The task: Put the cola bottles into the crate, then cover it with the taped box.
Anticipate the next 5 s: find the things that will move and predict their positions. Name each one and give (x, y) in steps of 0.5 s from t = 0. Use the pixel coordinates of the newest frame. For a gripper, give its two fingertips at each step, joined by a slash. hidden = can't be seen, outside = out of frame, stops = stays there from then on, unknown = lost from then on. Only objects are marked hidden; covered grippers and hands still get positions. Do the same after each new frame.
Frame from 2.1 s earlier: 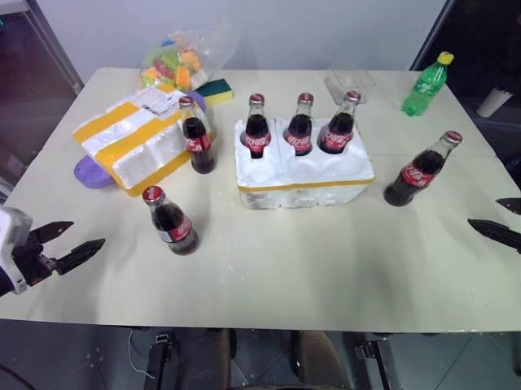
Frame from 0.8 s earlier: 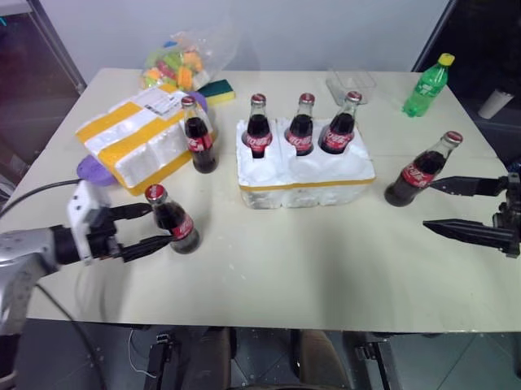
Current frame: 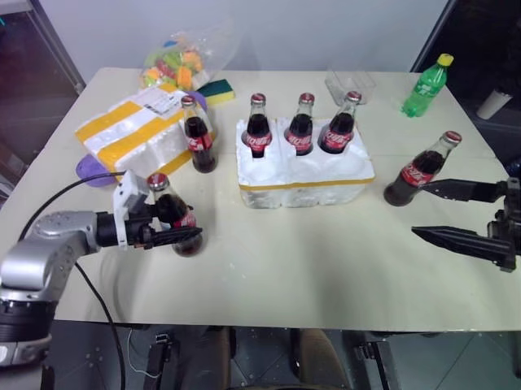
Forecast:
glass cola bottle: (177, 217) (222, 190) (275, 168) (307, 154) stops
glass cola bottle: (197, 138) (197, 138) (197, 138) (198, 138) (201, 137) (205, 137) (219, 130) (241, 120) (264, 133) (263, 157) (260, 157)
left gripper: (193, 208)/(203, 230) (240, 183)/(248, 206) (289, 162)/(299, 184) (298, 145)/(309, 166) (255, 141)/(270, 156) (212, 137)/(232, 147) (225, 130)/(243, 140) (256, 121)/(267, 134) (276, 131)/(286, 150) (266, 148)/(274, 177) (247, 160)/(252, 205)
right gripper: (418, 187)/(411, 229) (414, 184)/(401, 222) (407, 182)/(389, 215) (400, 177)/(379, 207) (396, 173)/(376, 204) (391, 170)/(373, 201) (392, 174)/(374, 203) (398, 180)/(378, 207) (408, 181)/(385, 206) (435, 175)/(399, 192) (450, 179)/(412, 184)

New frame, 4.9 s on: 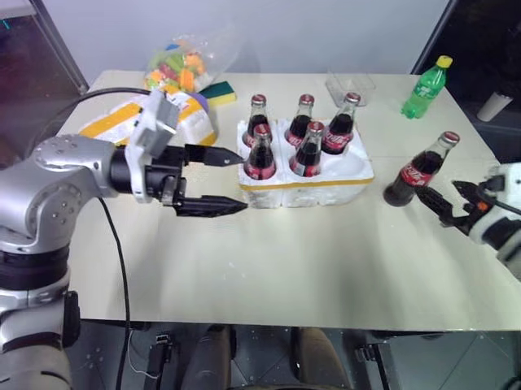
glass cola bottle: (420, 171) (427, 166) (422, 126) (364, 132) (356, 143) (348, 154) stops
white foam box with yellow tape: (142, 138) (142, 138) (142, 138) (142, 138) (142, 138) (142, 138) (142, 138) (138, 124) (182, 5) (316, 67) (314, 100)
left gripper: (245, 160)/(248, 206) (256, 159)/(267, 203) (250, 155)/(263, 196) (235, 149)/(252, 188) (153, 151)/(180, 188) (72, 152)/(108, 188) (98, 158)/(114, 179) (91, 151)/(106, 166) (107, 27)/(121, 43) (212, 88)/(217, 106) (223, 108)/(225, 126)
right gripper: (452, 182)/(414, 188) (440, 166)/(405, 168) (427, 130)/(400, 134) (361, 133)/(337, 149) (387, 129)/(364, 153) (414, 124)/(391, 156) (419, 130)/(397, 166) (429, 139)/(405, 173) (431, 144)/(407, 179) (430, 149)/(403, 182) (432, 145)/(402, 175)

